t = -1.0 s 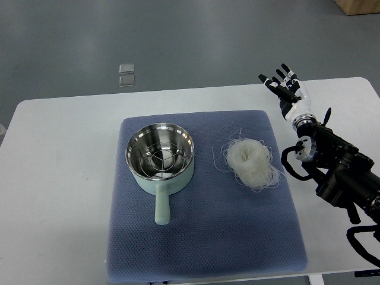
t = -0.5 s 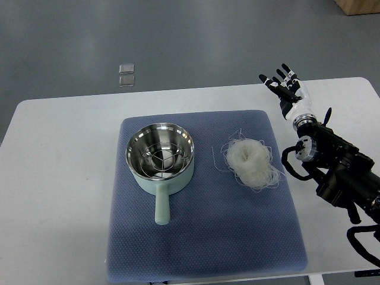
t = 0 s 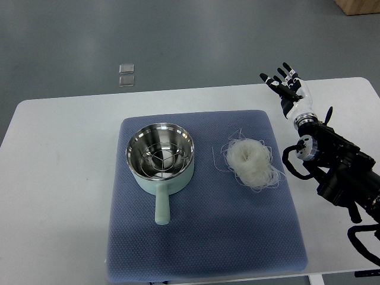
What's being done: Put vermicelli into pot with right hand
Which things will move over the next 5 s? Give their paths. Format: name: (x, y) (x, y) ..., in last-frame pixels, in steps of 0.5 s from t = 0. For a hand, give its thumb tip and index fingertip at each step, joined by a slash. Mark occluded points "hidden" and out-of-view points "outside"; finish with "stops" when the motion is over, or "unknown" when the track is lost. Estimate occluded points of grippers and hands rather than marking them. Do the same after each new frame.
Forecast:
white vermicelli bundle: (250, 162) (250, 162) (250, 162) (250, 162) (250, 162) (250, 162) (250, 164) (250, 165) (251, 167) (244, 146) (208, 116)
five-fingered robot hand: (261, 75)/(284, 64) (264, 72)/(287, 60) (272, 67)/(296, 52) (263, 80)/(272, 40) (279, 133)/(251, 98) (274, 166)/(236, 138) (264, 178)/(227, 151) (258, 174)/(227, 153) (252, 165)/(231, 153) (247, 138)/(229, 126) (214, 105)/(192, 95)

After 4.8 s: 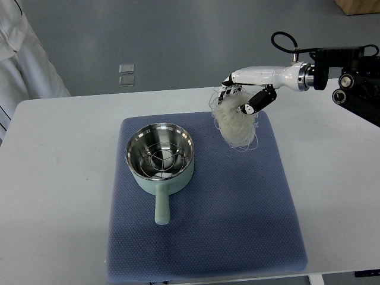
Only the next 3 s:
white vermicelli bundle: (235, 119) (166, 113) (165, 135) (166, 150) stops
five-fingered robot hand: (240, 109)/(220, 99) (172, 100)/(148, 88) (162, 121)/(137, 105) (159, 133)/(128, 107) (164, 99)/(140, 57) (194, 52)/(202, 14) (236, 56)/(257, 35)

